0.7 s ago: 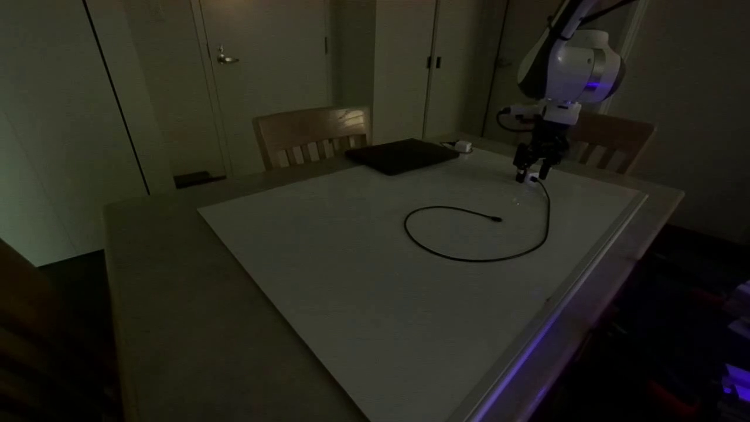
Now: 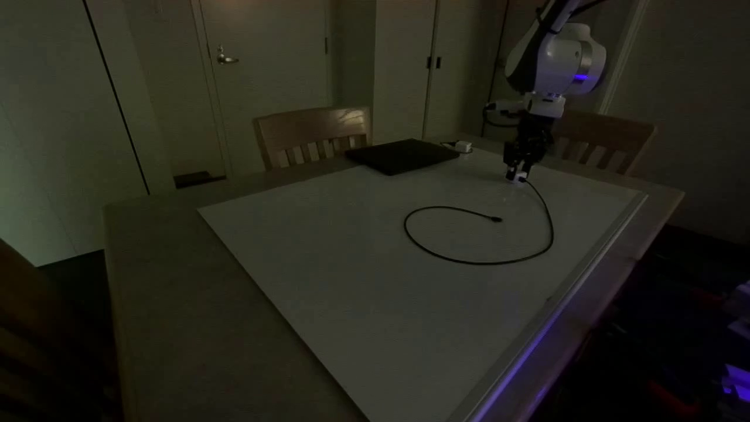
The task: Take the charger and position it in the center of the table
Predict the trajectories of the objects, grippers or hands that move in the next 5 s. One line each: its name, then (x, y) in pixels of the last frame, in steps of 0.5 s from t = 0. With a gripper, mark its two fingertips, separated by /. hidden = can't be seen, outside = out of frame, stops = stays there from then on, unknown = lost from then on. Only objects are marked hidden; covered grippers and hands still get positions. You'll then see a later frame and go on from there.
white charger with black cable: (519, 176) (504, 177) (489, 179) (472, 183) (455, 188) (435, 192) (409, 192) (404, 194) (401, 194) (395, 196) (388, 198)
gripper: (511, 179)/(523, 177) (490, 180)/(499, 176) (489, 179)/(498, 175) (458, 192)/(463, 186) (444, 197)/(446, 191) (436, 195)/(433, 188) (413, 199)/(404, 191) (412, 196)/(398, 190) (413, 198)/(398, 192) (407, 195)/(388, 191) (397, 199)/(377, 196)

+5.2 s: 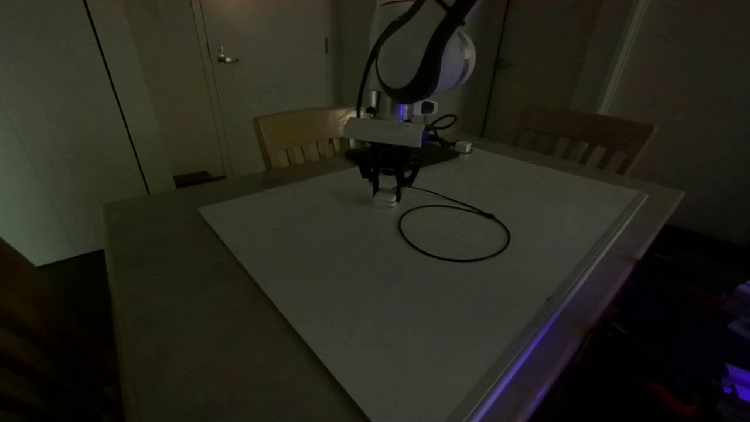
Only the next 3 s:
white charger with black cable: (386, 199) (384, 200) (379, 202) (368, 205) (362, 209) (366, 214) (369, 219)
gripper: (397, 200)/(377, 196) (394, 198)/(372, 200) (393, 198)/(372, 200) (385, 203)/(363, 204) (370, 211)/(346, 209) (378, 219)/(354, 218) (381, 219)/(357, 219)

